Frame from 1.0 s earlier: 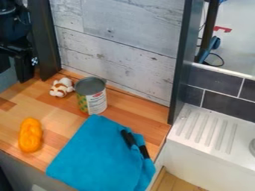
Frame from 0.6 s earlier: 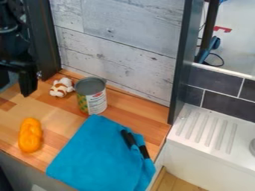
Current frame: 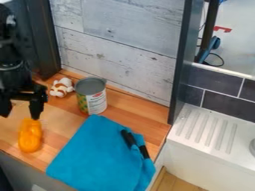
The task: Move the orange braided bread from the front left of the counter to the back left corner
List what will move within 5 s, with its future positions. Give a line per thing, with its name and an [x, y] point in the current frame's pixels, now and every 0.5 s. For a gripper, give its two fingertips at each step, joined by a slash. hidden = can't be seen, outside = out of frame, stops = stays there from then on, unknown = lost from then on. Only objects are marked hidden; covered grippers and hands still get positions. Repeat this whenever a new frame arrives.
orange braided bread: [31, 135] [29, 135] [26, 127] [20, 108] [8, 83] [6, 87] [13, 96] [15, 96] [19, 96] stops
black robot gripper: [5, 116]/[35, 119] [11, 133]/[41, 133] [8, 132]/[39, 131] [4, 115]/[35, 116] [0, 88]/[22, 93] [0, 88]/[15, 96] [0, 96]/[21, 104] [1, 95]/[22, 104] [2, 95]/[24, 102] [2, 87]/[18, 95] [9, 87]/[29, 94]

